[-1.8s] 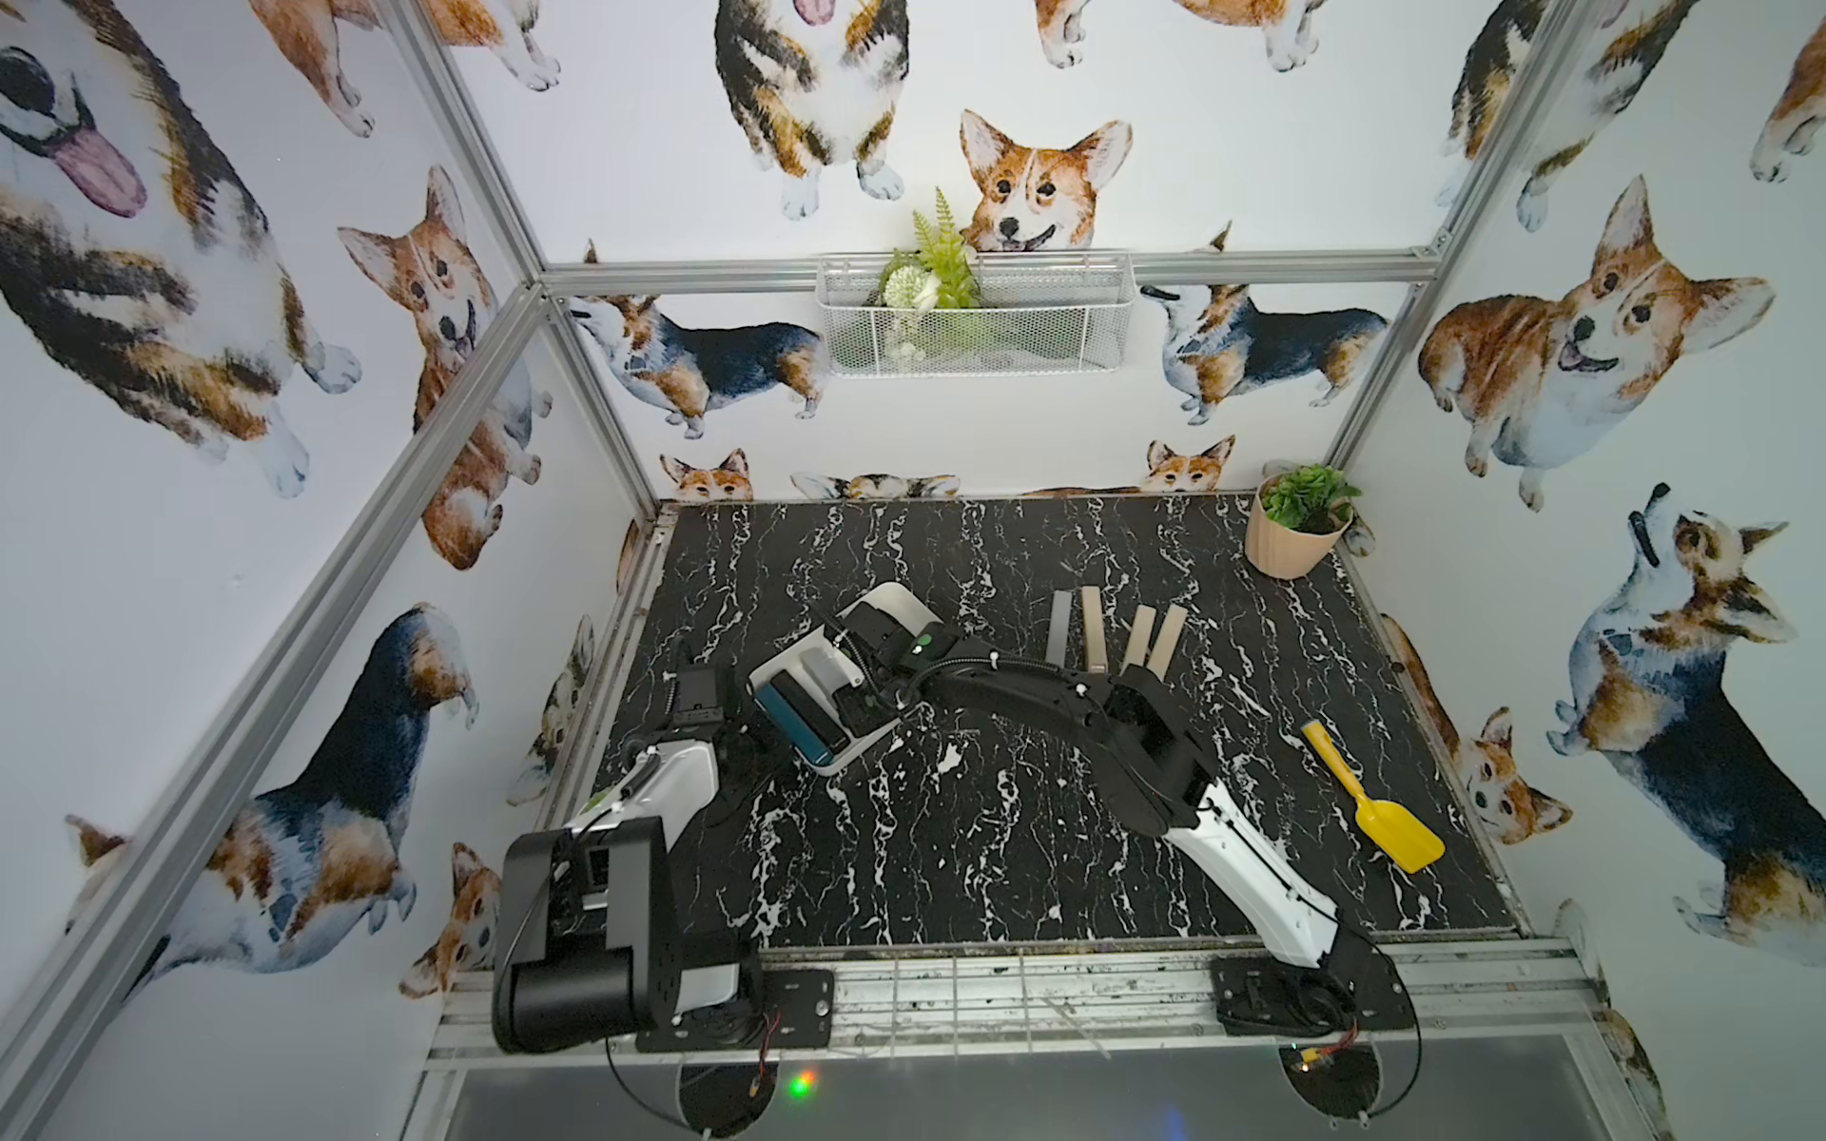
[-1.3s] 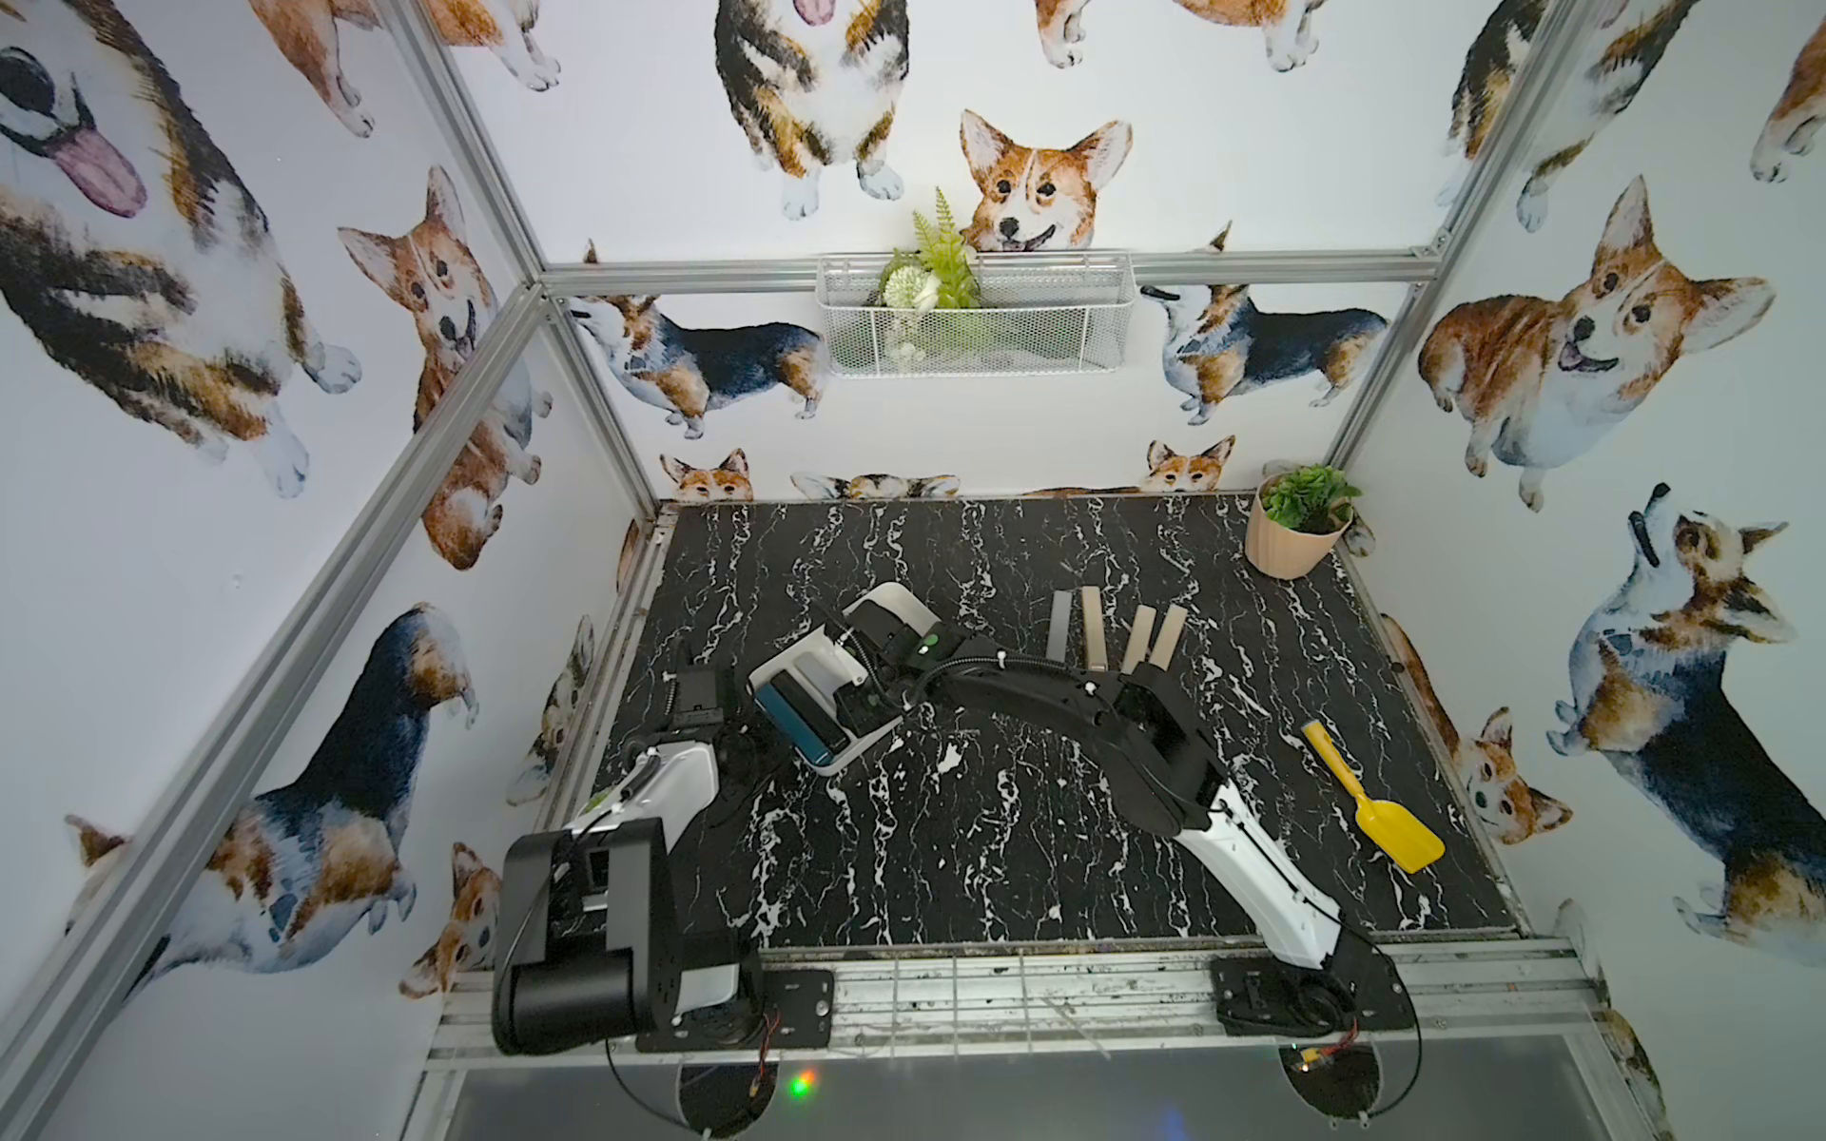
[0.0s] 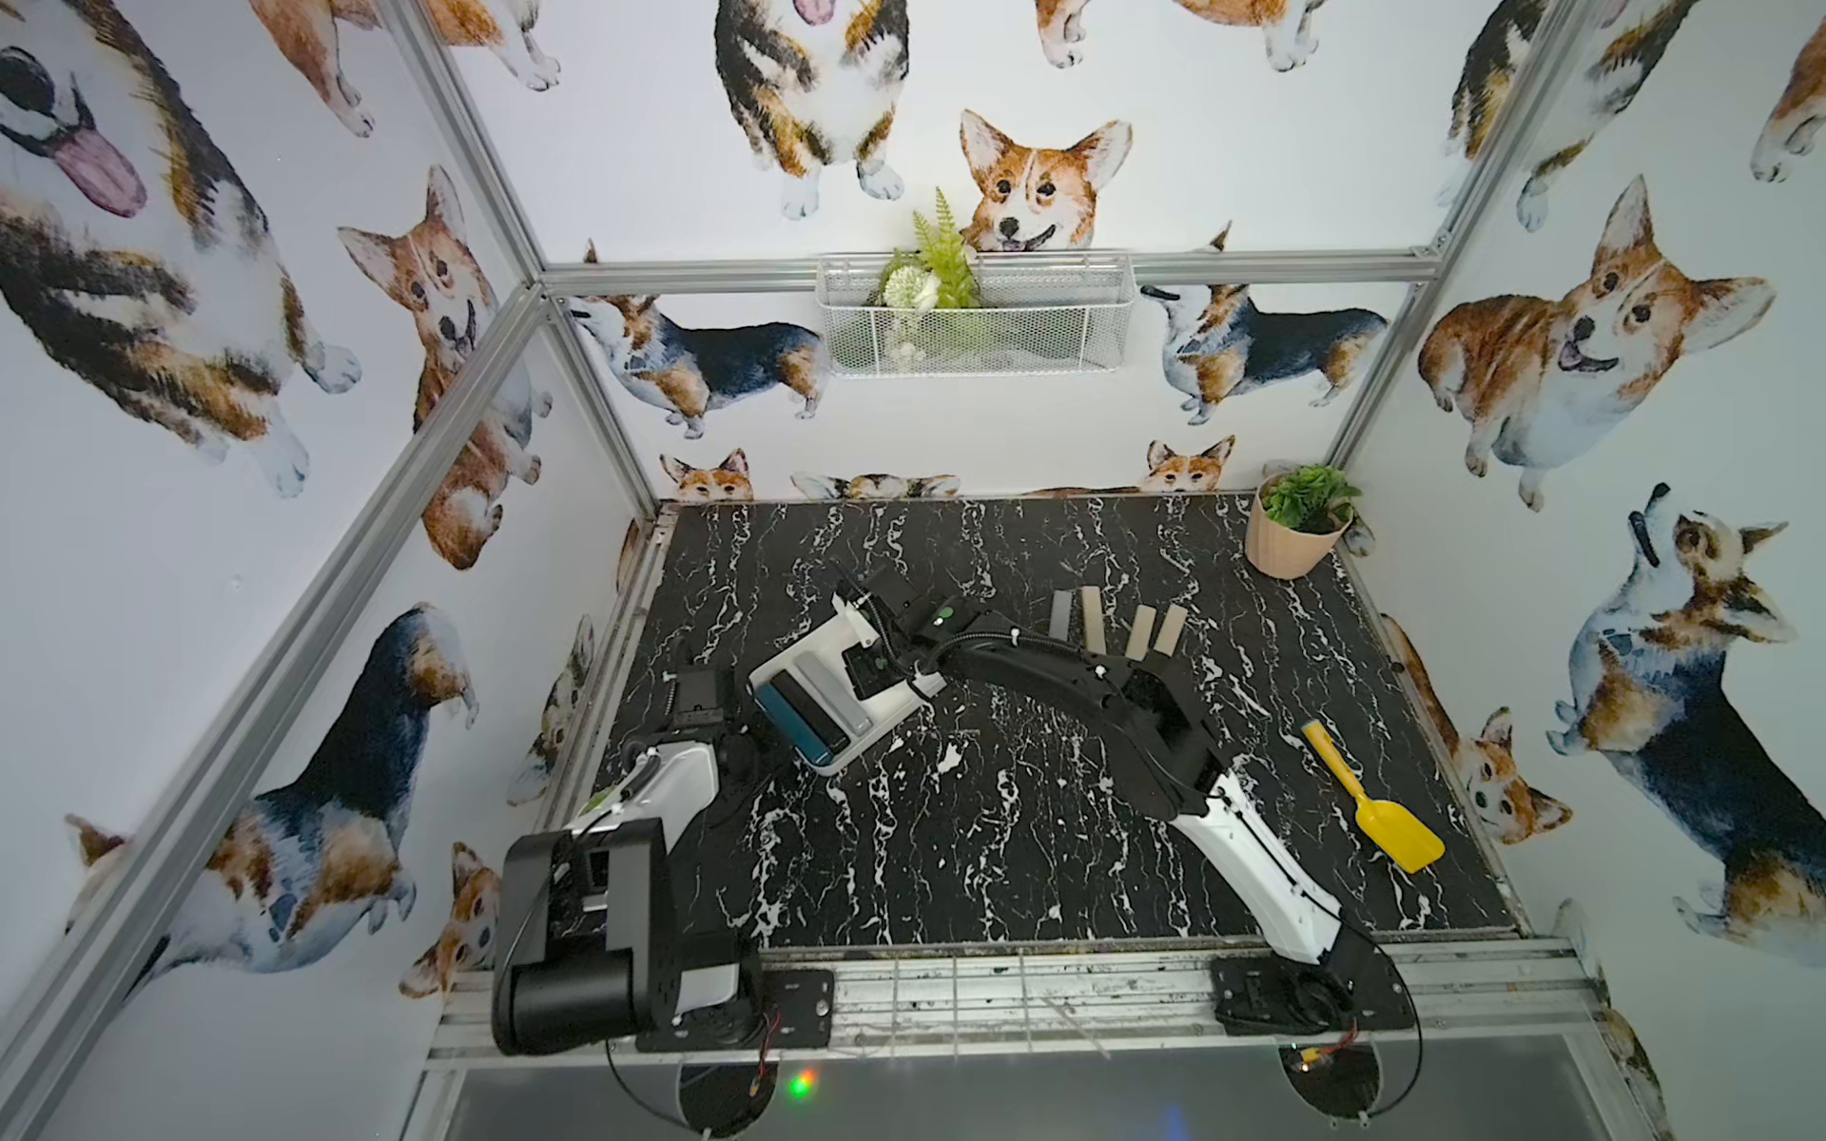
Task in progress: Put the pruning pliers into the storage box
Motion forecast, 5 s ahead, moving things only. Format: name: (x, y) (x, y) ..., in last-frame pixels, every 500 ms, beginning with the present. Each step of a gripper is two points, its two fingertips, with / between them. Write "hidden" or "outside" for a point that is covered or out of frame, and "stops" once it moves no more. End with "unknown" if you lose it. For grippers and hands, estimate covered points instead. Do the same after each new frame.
right gripper: (847, 670)/(864, 659) (844, 672)/(861, 661) (842, 676)/(859, 665) (834, 683)/(852, 672) (833, 683)/(850, 671) (838, 676)/(855, 664) (856, 664)/(873, 653) (884, 657)/(904, 646) (929, 652)/(950, 643) (977, 646)/(999, 641) (1018, 643)/(1041, 640)

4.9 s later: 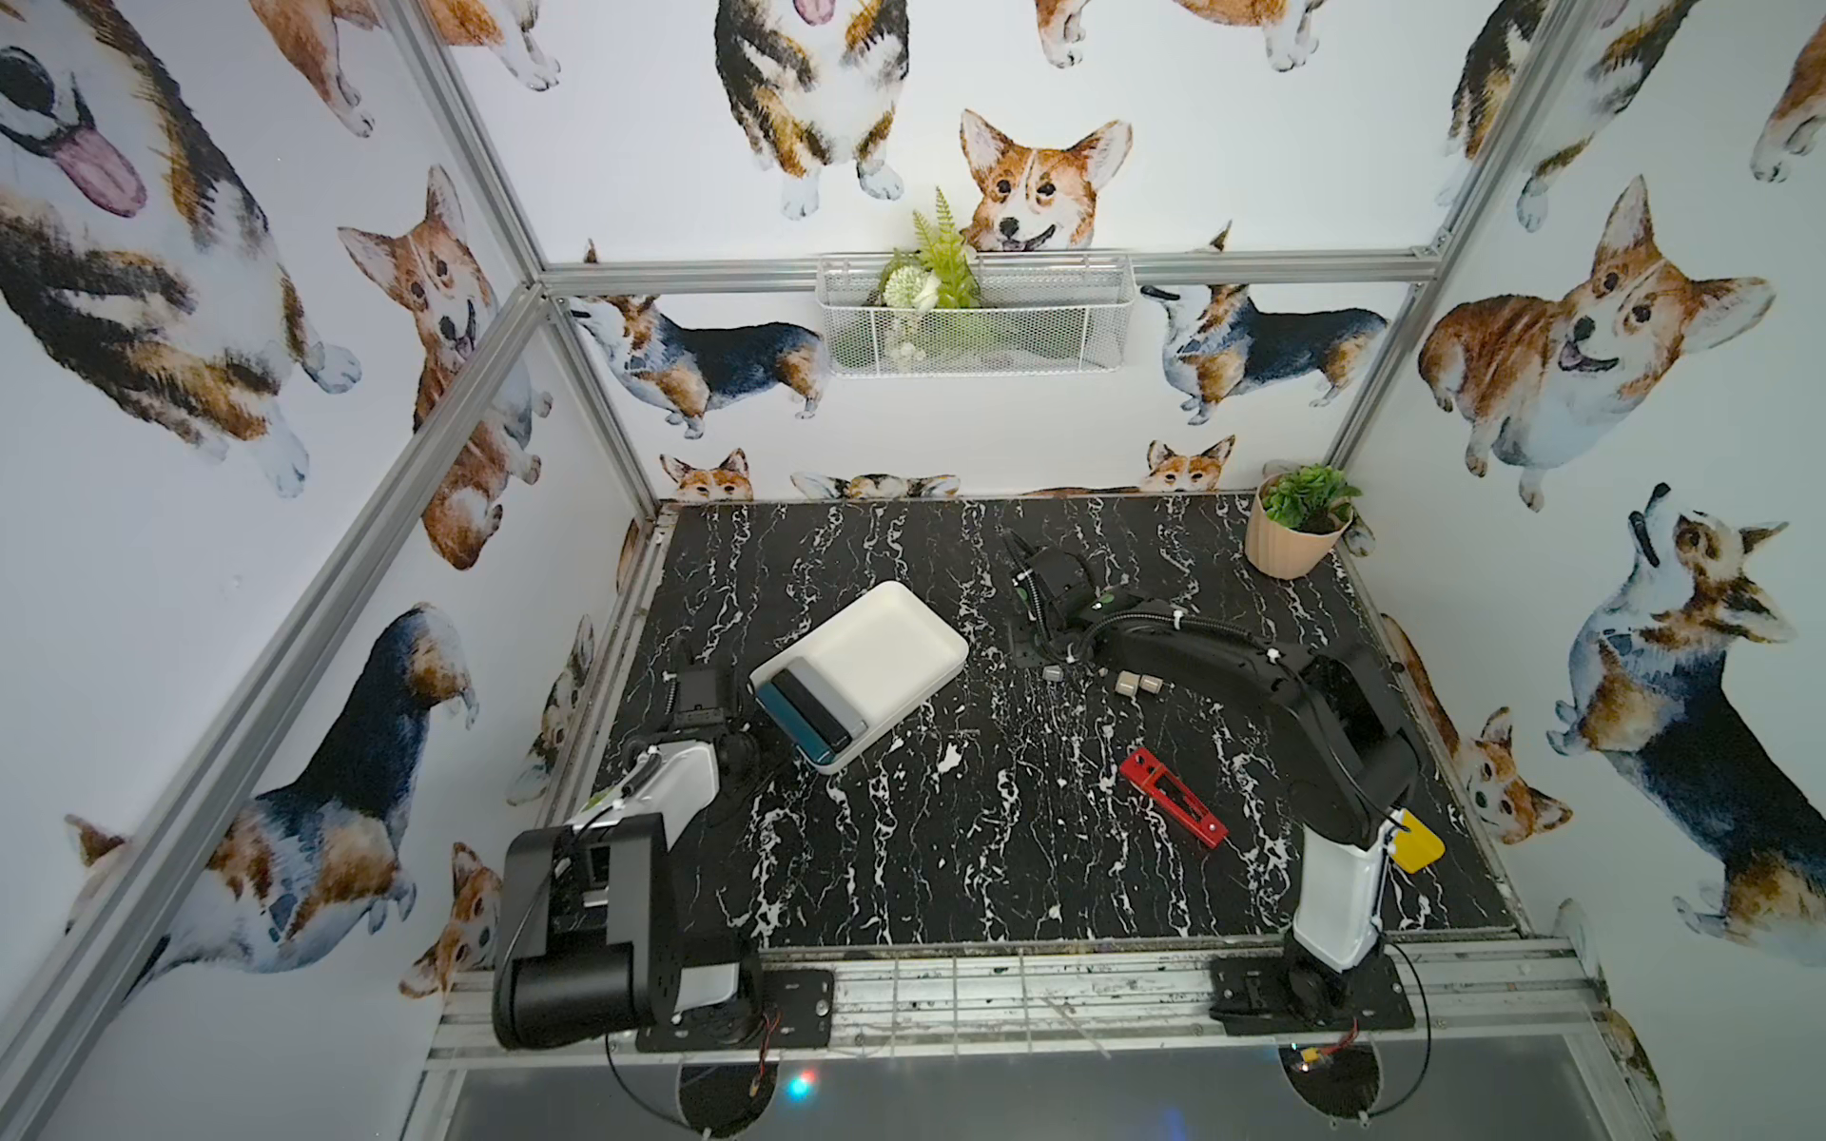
gray pruning pliers: (1059, 630) (1056, 630) (1053, 630) (1049, 630) (1046, 630) (1044, 630) (1044, 630) (1039, 629) (1027, 623) (999, 613) (963, 609)
right gripper: (1016, 642)/(1038, 639) (1025, 646)/(1050, 644) (1034, 650)/(1062, 649) (1036, 650)/(1063, 650) (1036, 649)/(1059, 649) (1036, 648)/(1056, 648) (1035, 648)/(1055, 648) (1031, 647)/(1051, 646) (1018, 644)/(1038, 640) (994, 636)/(1014, 630) (963, 635)/(983, 626)

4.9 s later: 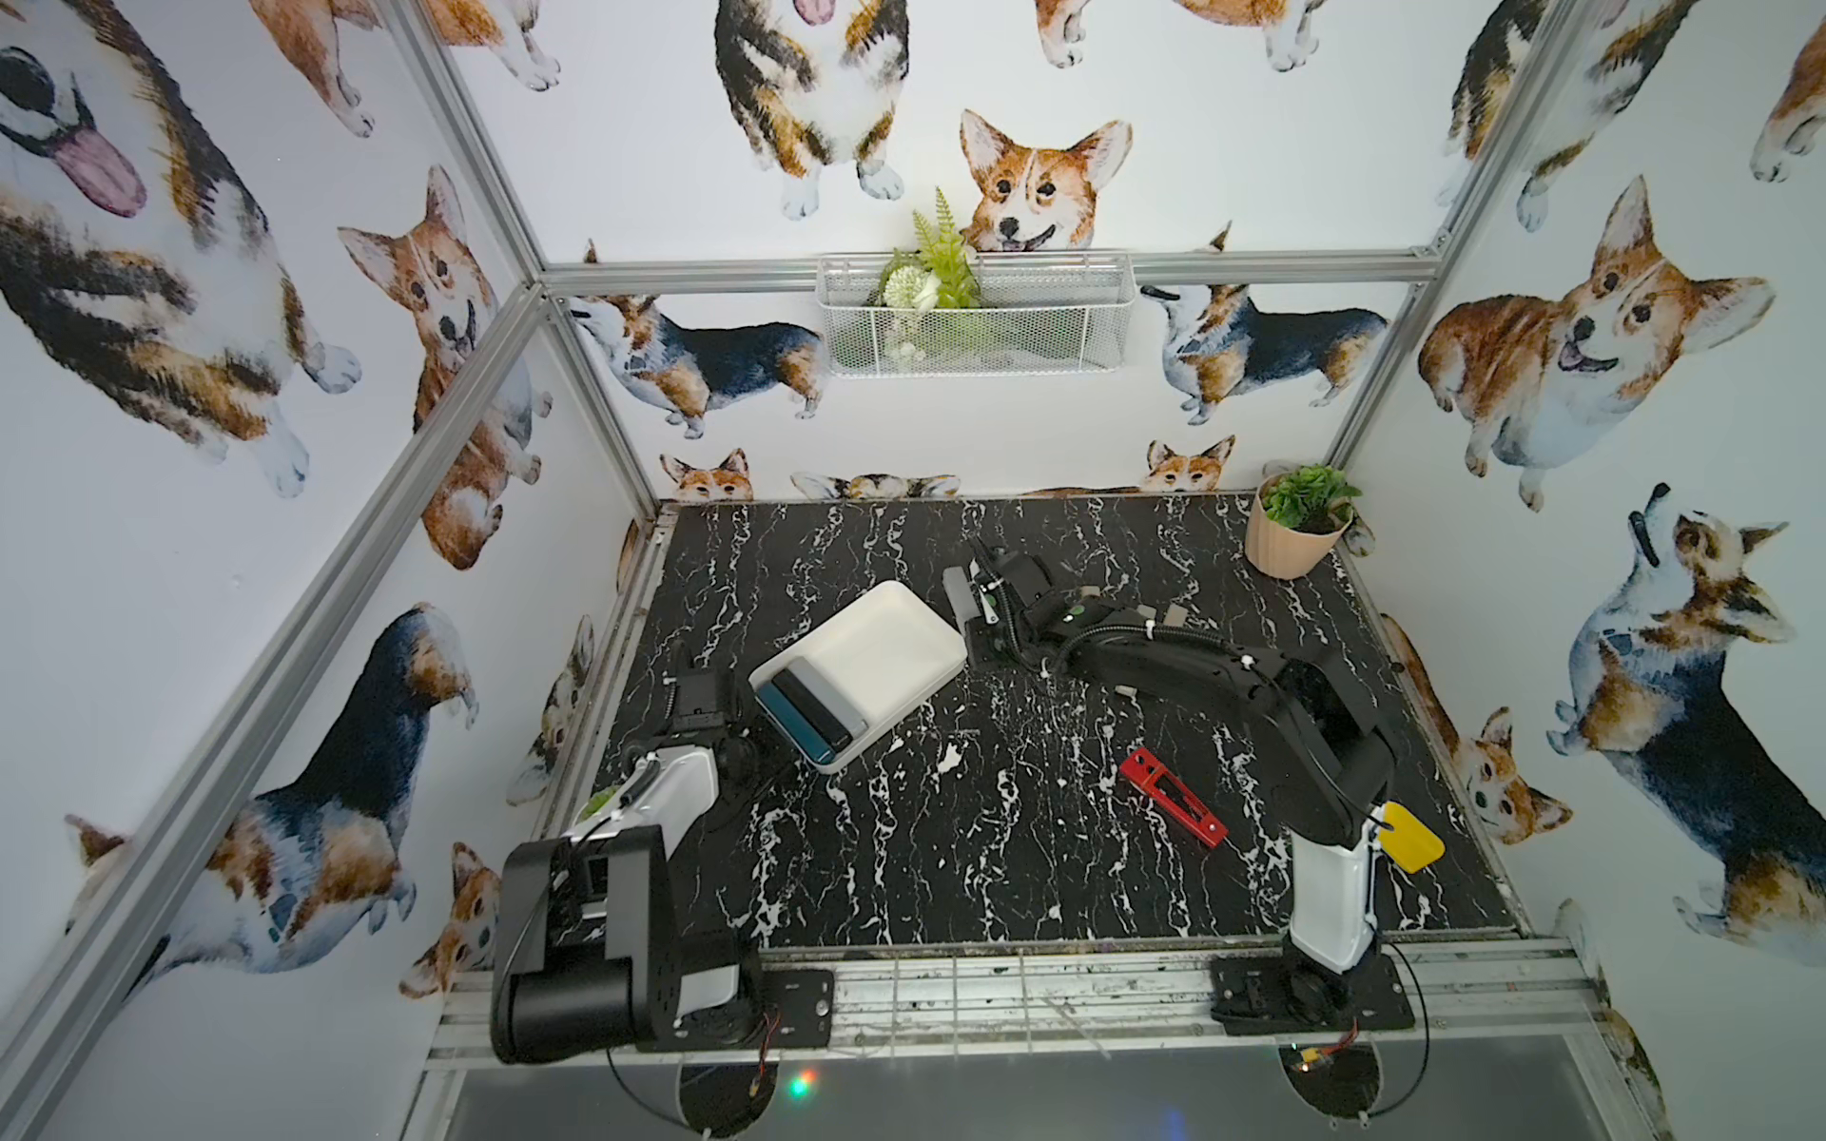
gray pruning pliers: (967, 608) (935, 617) (903, 626) (874, 639) (861, 656) (855, 666) (853, 672) (853, 675) stops
right gripper: (967, 633)/(987, 625) (935, 643)/(955, 633) (903, 652)/(922, 641) (874, 664)/(894, 652) (862, 677)/(881, 666) (856, 684)/(875, 673) stops

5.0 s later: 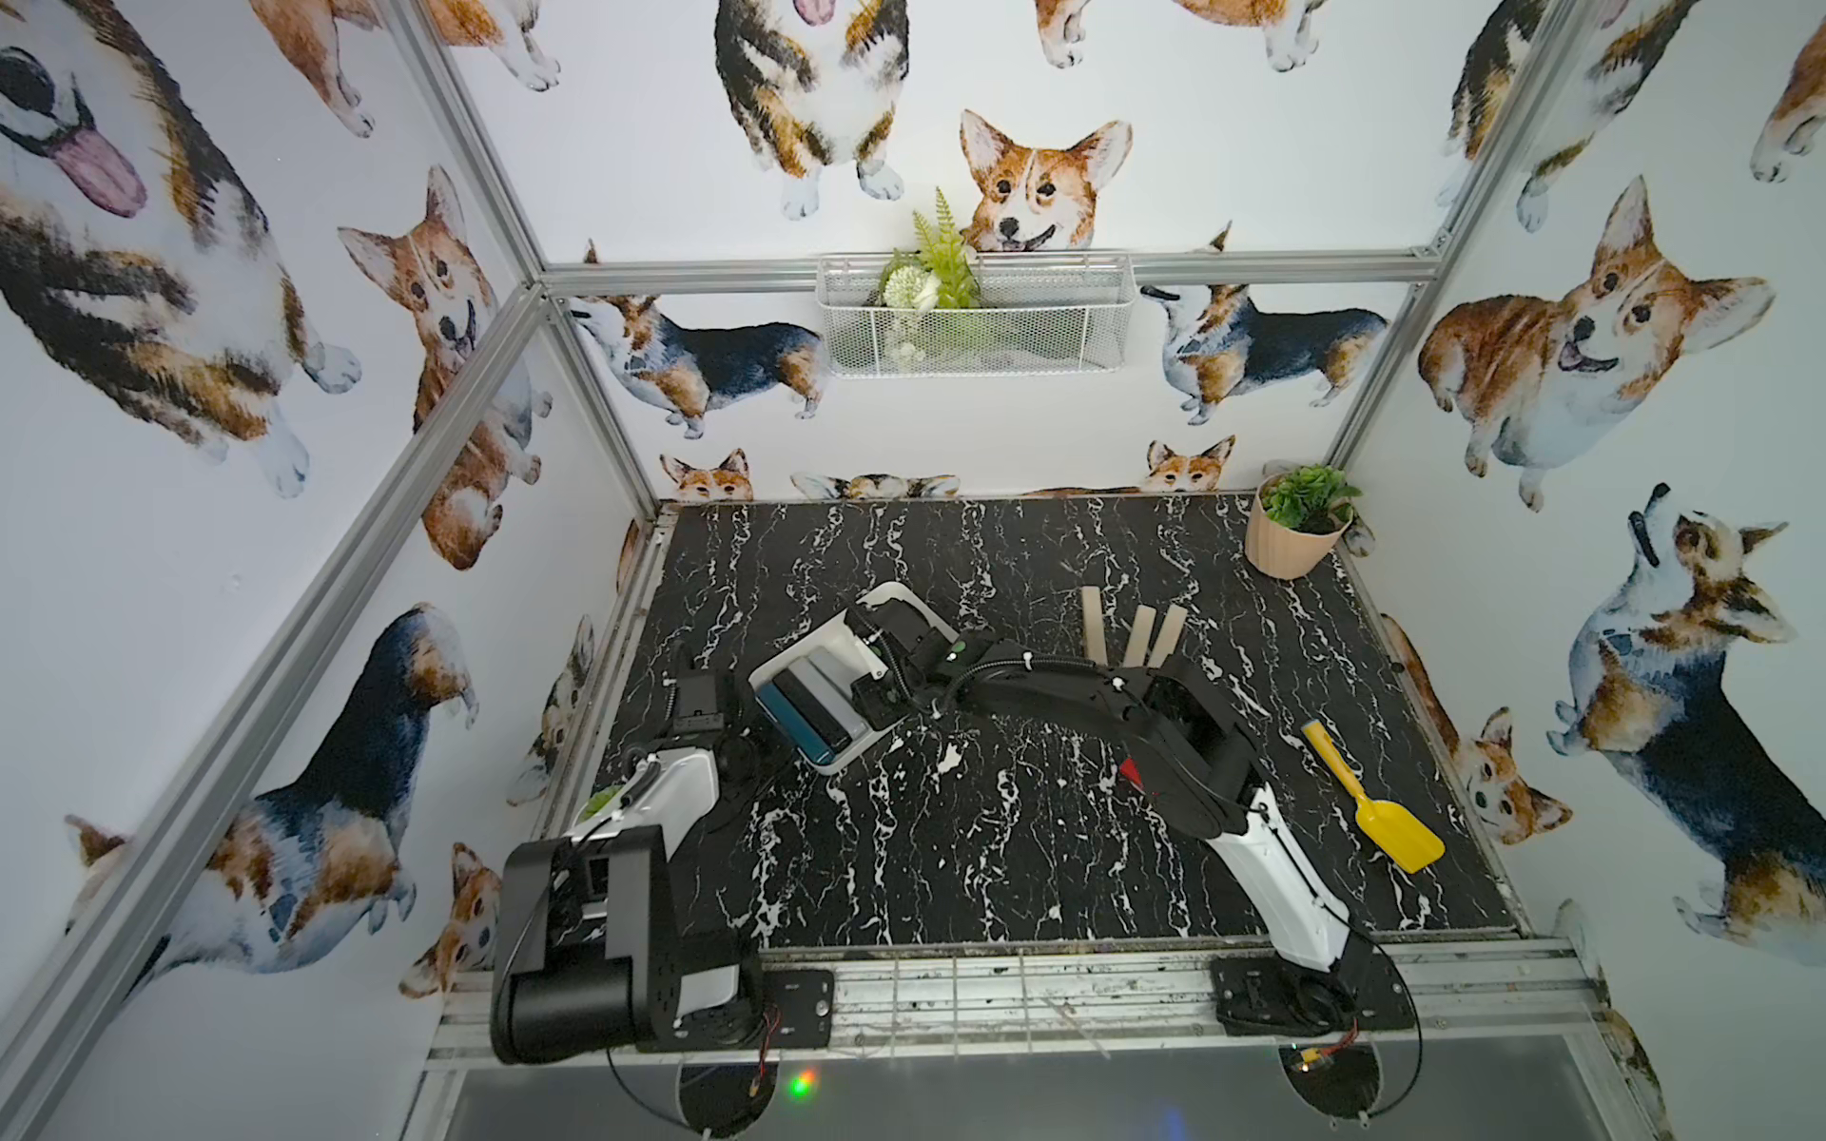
gray pruning pliers: (825, 699) (825, 699) (825, 699) (825, 699) (825, 699) (825, 699) (825, 699) (827, 699) (834, 697) (843, 695) (861, 689)
left gripper: (759, 725)/(776, 753) (759, 725)/(776, 753) (759, 725)/(776, 753) (759, 725)/(776, 753) (759, 725)/(776, 753) (759, 725)/(776, 753) (759, 725)/(776, 753) (756, 716)/(773, 745) (759, 713)/(776, 741) (767, 709)/(784, 737) (791, 700)/(806, 727)
right gripper: (853, 690)/(873, 676) (861, 676)/(881, 664) (860, 670)/(880, 659) (857, 673)/(877, 661) (854, 675)/(874, 664) (853, 679)/(873, 667) (873, 662)/(893, 650) (919, 645)/(939, 636) (925, 645)/(945, 636) (933, 646)/(953, 637) (949, 652)/(969, 643)

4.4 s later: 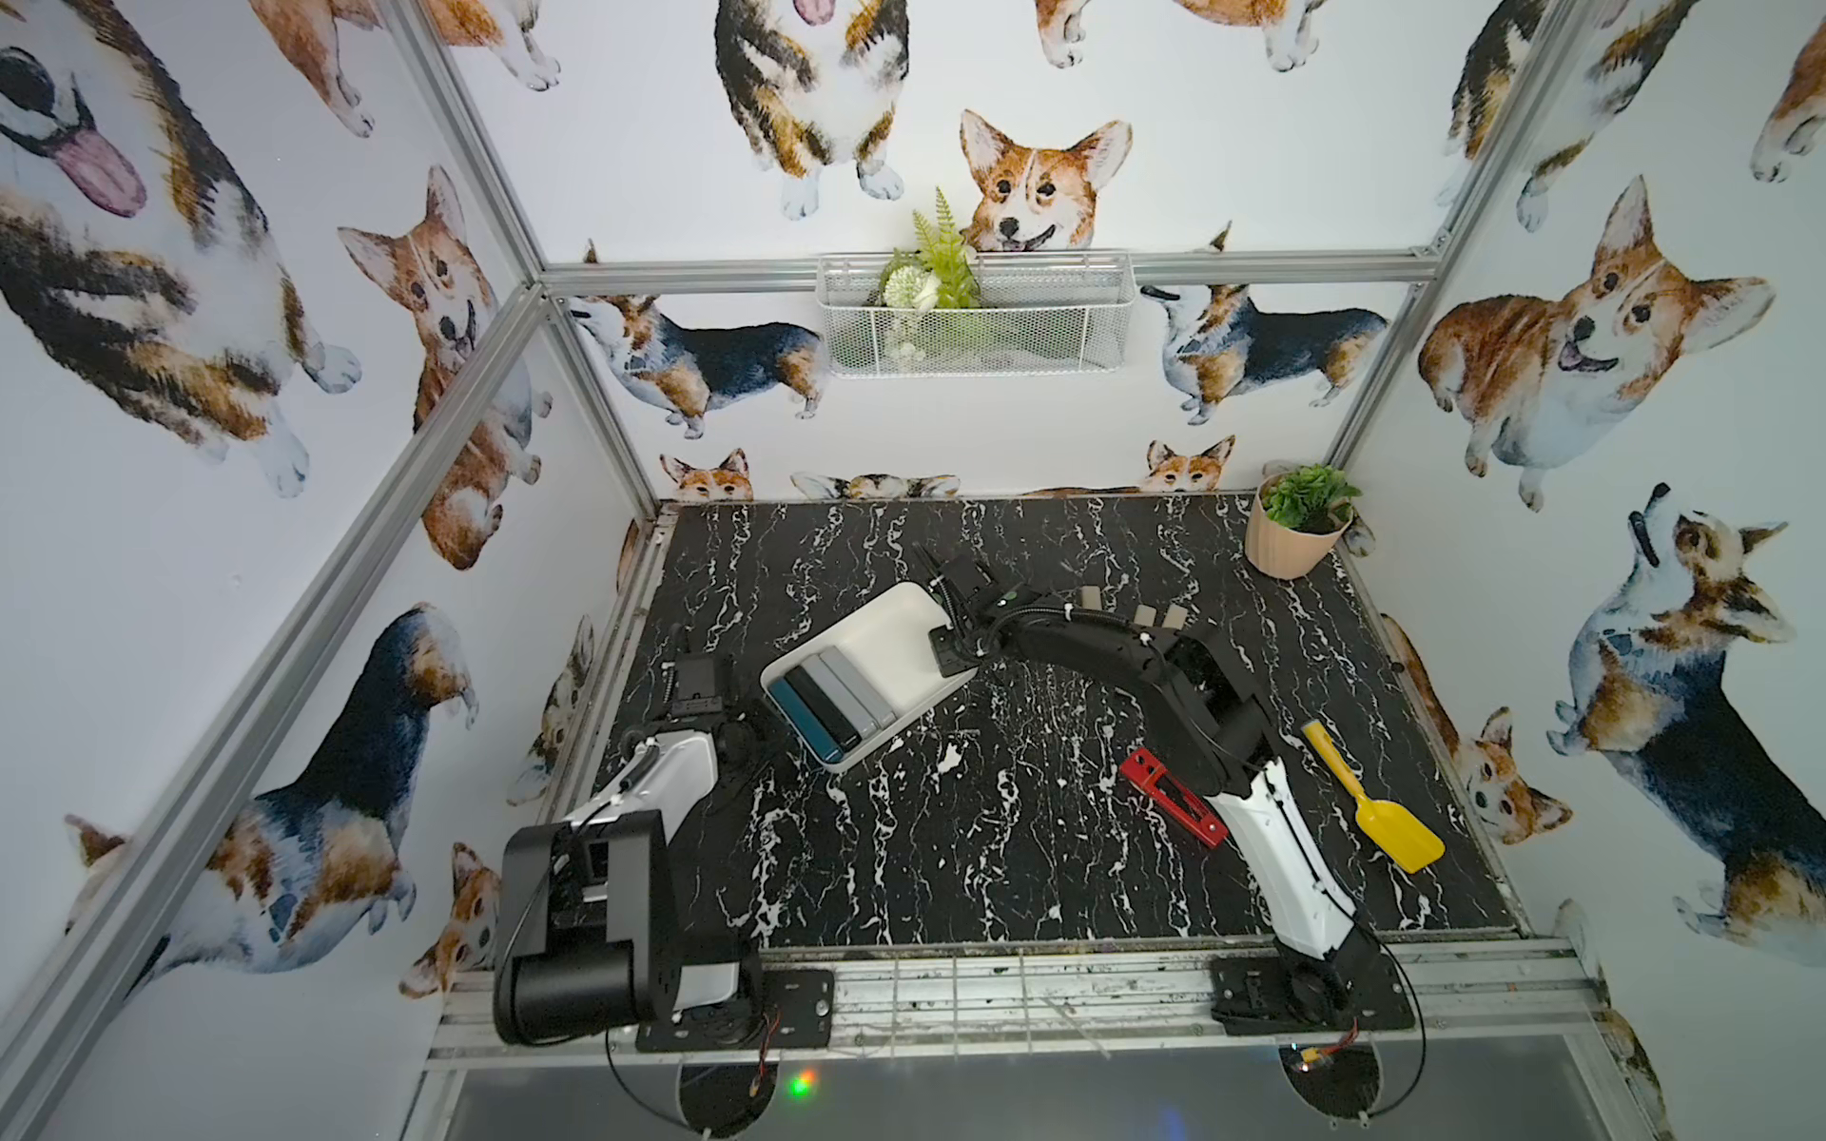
white storage box: (870, 676) (890, 672) (910, 667) (941, 662) (959, 656) stops
teal pruning pliers: (805, 722) (822, 712) (839, 702) (864, 687) (882, 679) stops
black pruning pliers: (822, 707) (840, 700) (859, 693) (885, 682) (902, 673) stops
gray pruning pliers: (839, 696) (857, 690) (876, 685) (902, 673) (919, 667) stops
gray pruning pliers: (856, 685) (876, 680) (896, 676) (922, 667) (939, 662) stops
left gripper: (762, 710)/(779, 739) (786, 702)/(802, 729) (810, 693)/(825, 719) (839, 670)/(850, 696) (859, 648)/(870, 673) (856, 642)/(864, 667) (827, 682)/(836, 707) (830, 685)/(842, 713) stops
right gripper: (930, 645)/(950, 636) (946, 650)/(966, 642) (962, 656)/(981, 648) (984, 659)/(1004, 653) (990, 662)/(1010, 656) (1010, 630)/(1030, 625) (1081, 628)/(1107, 628) (1081, 633)/(1107, 633) (1081, 645)/(1104, 645) (1082, 638)/(1104, 637) (1083, 630)/(1104, 628)

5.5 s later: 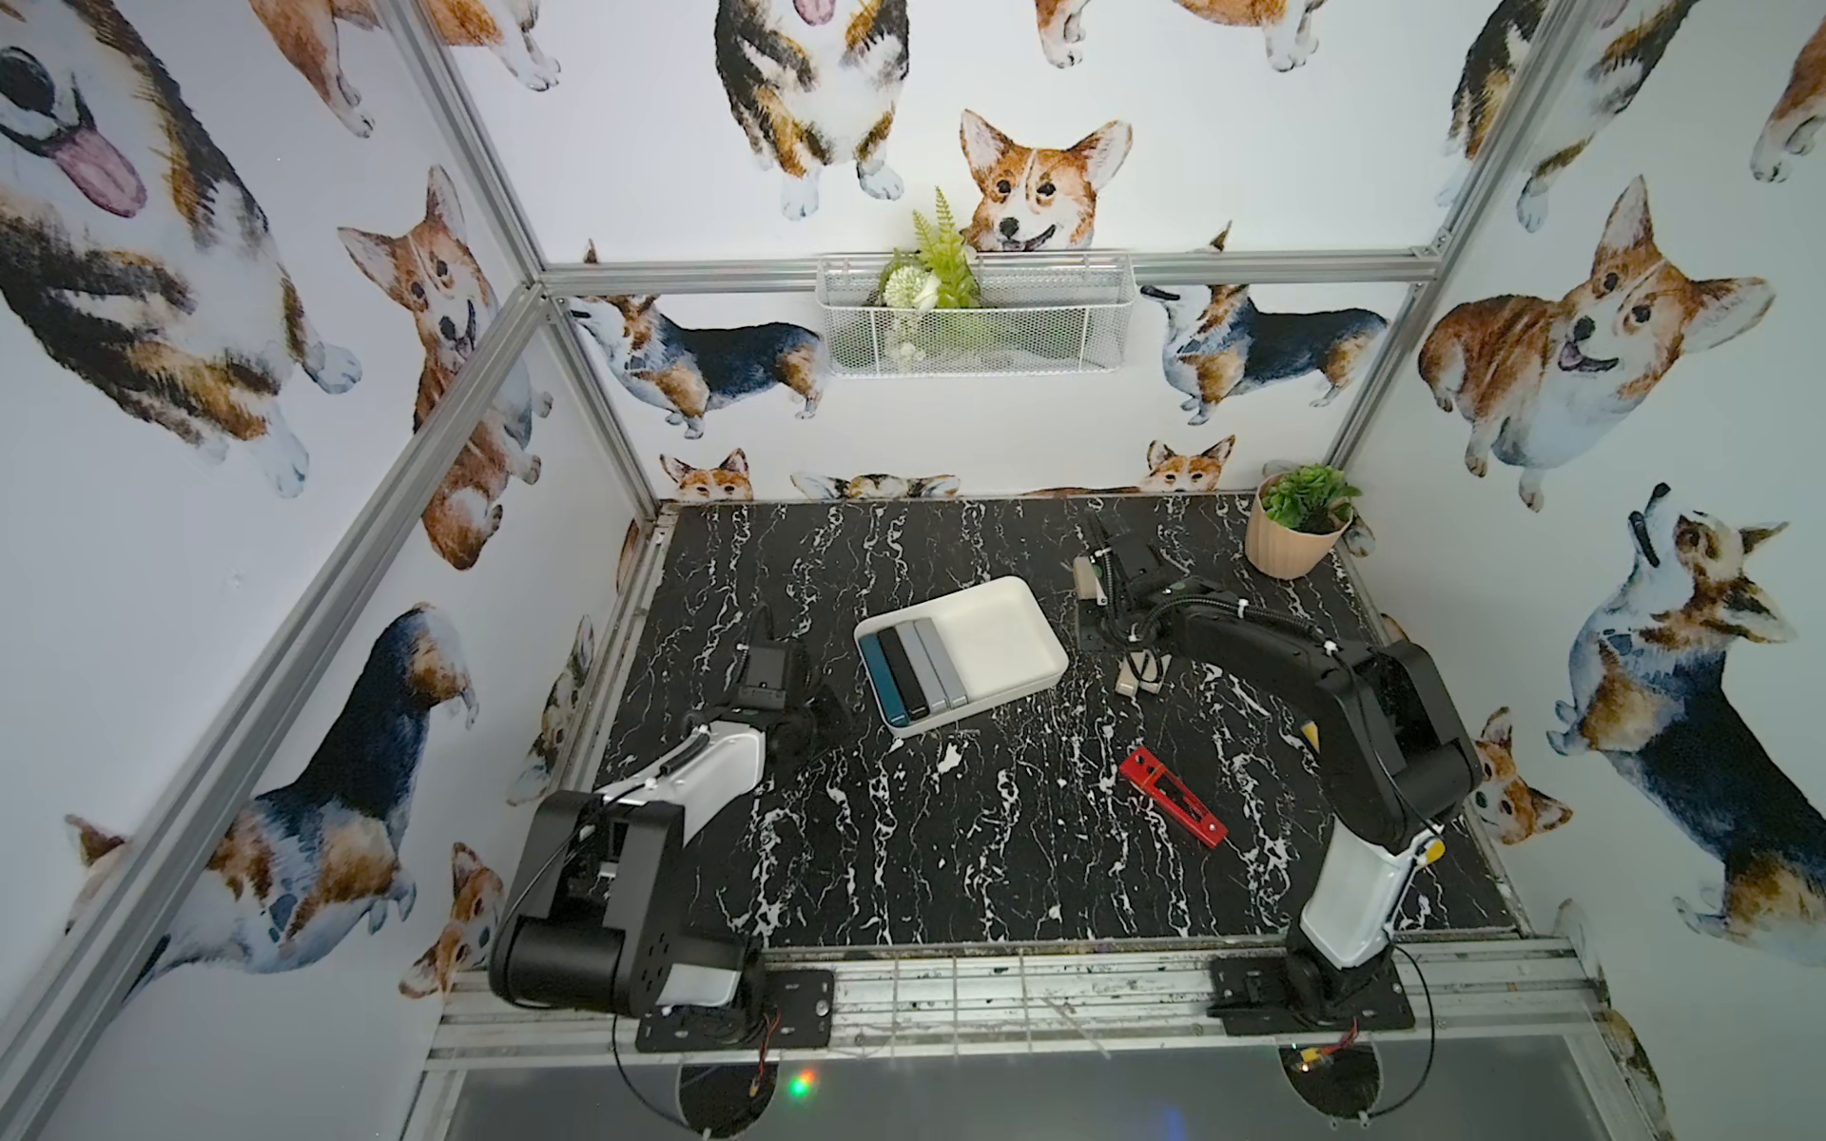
beige pruning pliers: (1090, 602) (1062, 600) (1037, 604) (1016, 613) (994, 622) (975, 633) (964, 645) stops
left gripper: (830, 696)/(842, 725) (830, 697)/(842, 725) (830, 699)/(842, 728) (830, 702)/(842, 730) (834, 700)/(845, 727) (849, 687)/(859, 712) (870, 667)/(879, 690) stops
right gripper: (1081, 622)/(1101, 619) (1056, 620)/(1076, 616) (1031, 623)/(1051, 618) (1010, 630)/(1030, 625) (987, 639)/(1007, 632) (966, 649)/(986, 641) (956, 659)/(976, 650) stops

